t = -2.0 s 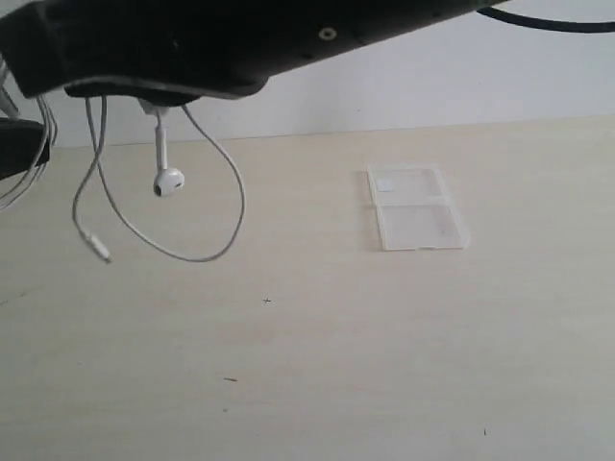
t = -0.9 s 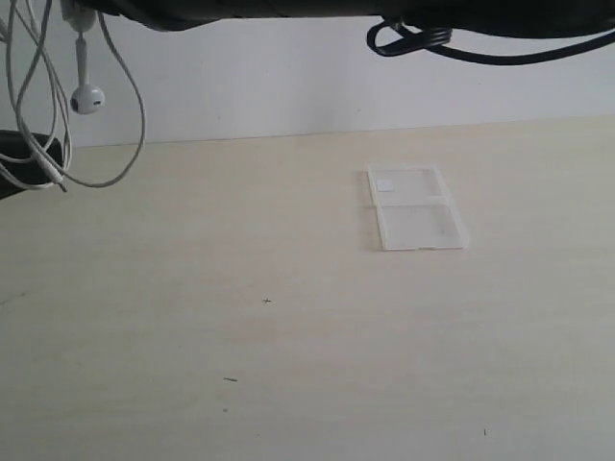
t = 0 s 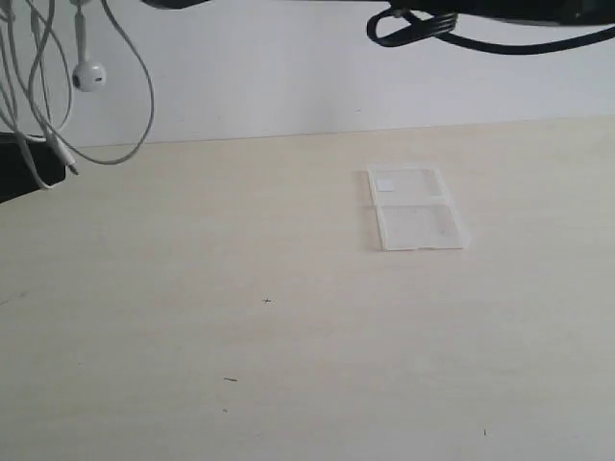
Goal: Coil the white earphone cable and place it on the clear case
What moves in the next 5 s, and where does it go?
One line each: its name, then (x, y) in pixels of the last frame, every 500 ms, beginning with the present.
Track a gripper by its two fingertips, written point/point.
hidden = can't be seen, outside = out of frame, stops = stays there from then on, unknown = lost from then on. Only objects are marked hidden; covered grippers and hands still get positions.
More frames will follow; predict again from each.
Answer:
white earphone cable: (63, 79) (154, 29) (329, 39) (454, 82) (468, 163) (471, 190) (473, 202) (465, 198) (447, 198) (438, 192) (433, 185)
robot's left gripper: (68, 160)/(68, 161) (59, 136)/(59, 136) (57, 144)/(57, 145) (53, 141)/(54, 142) (53, 141)/(54, 141) (53, 141)/(54, 141) (53, 141)/(54, 142) (58, 146)/(58, 146) (63, 152)/(63, 152) stops
robot's right gripper: outside outside outside (441, 28)/(442, 28) (465, 129)/(466, 129) (461, 158)/(462, 158) (477, 177)/(478, 176) (456, 174)/(457, 173) (439, 174)/(440, 174) (433, 162)/(434, 161) (427, 161)/(429, 161)

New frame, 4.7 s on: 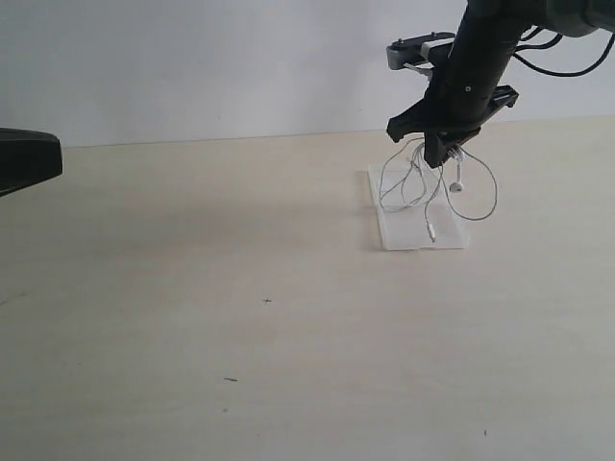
white earphone cable: (436, 186) (431, 184) (426, 181) (420, 179) (413, 187) (427, 206) stops
robot's right gripper: (431, 164)/(432, 164) (427, 161)/(429, 160) (421, 158)/(422, 158) (411, 154)/(412, 154) (406, 169)/(407, 169) (420, 194)/(421, 194) (415, 206)/(416, 206) (394, 216)/(426, 203) (391, 219)/(434, 203) (388, 215)/(431, 200) (401, 212)/(446, 194)

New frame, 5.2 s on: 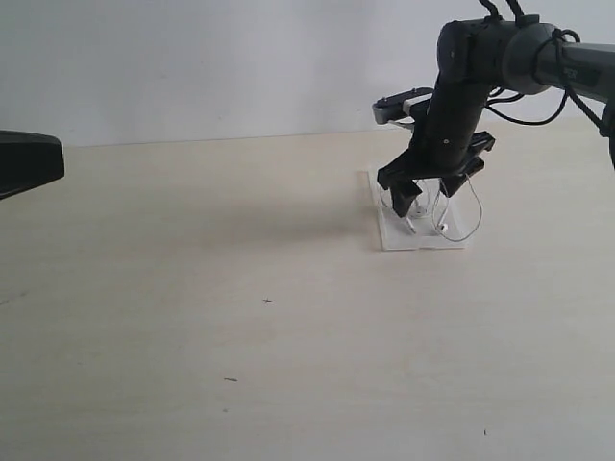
white earphone cable: (429, 206) (431, 208) (431, 207) (428, 204) (428, 204) (427, 203) (422, 199) stops
robot's left gripper: (65, 155)/(66, 155) (70, 160)/(70, 161) (71, 162)/(71, 163) (73, 166)/(73, 167) (73, 167)/(74, 167) (73, 167)/(74, 167) (74, 167)/(74, 168) (74, 167)/(74, 168) (74, 168)/(74, 168) (74, 167)/(74, 168) (73, 161)/(73, 161)
robot's right gripper: (399, 213)/(445, 195) (416, 221)/(463, 201) (400, 228)/(441, 195) (393, 228)/(435, 197) (430, 201)/(467, 165) (394, 226)/(435, 191) (385, 227)/(425, 190) (402, 214)/(441, 173) (373, 215)/(416, 185) (396, 186)/(397, 186) (495, 216)/(496, 216)

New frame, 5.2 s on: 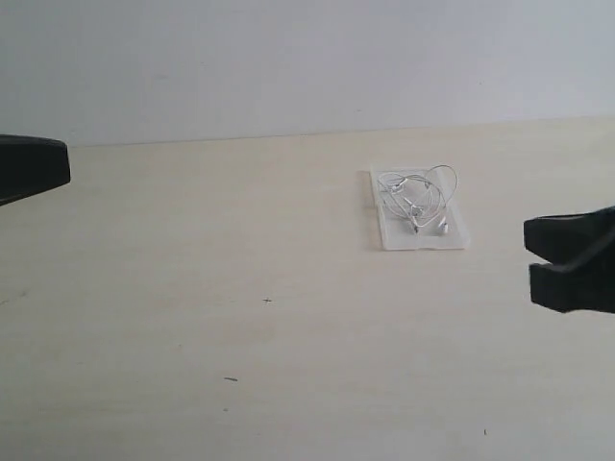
robot's left gripper: (73, 160)/(73, 160) (73, 160)/(73, 160) (73, 160)/(73, 160) (16, 130)/(16, 131) outside outside outside outside outside outside outside
robot's right gripper: (529, 235)/(529, 235) (551, 300)/(551, 300) (548, 306)/(549, 306) stops

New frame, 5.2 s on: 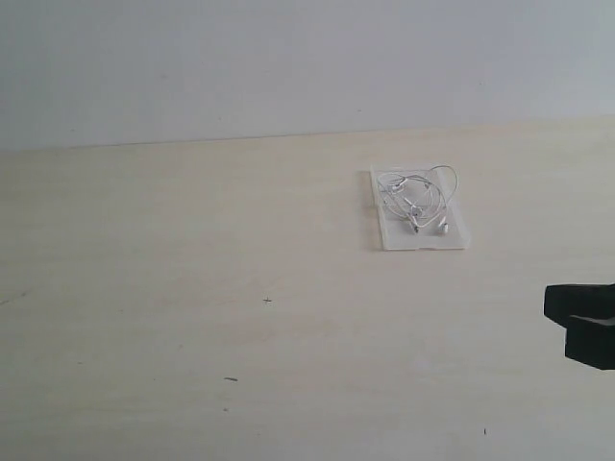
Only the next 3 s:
robot's right gripper: (548, 306)/(549, 306) outside outside outside outside stops

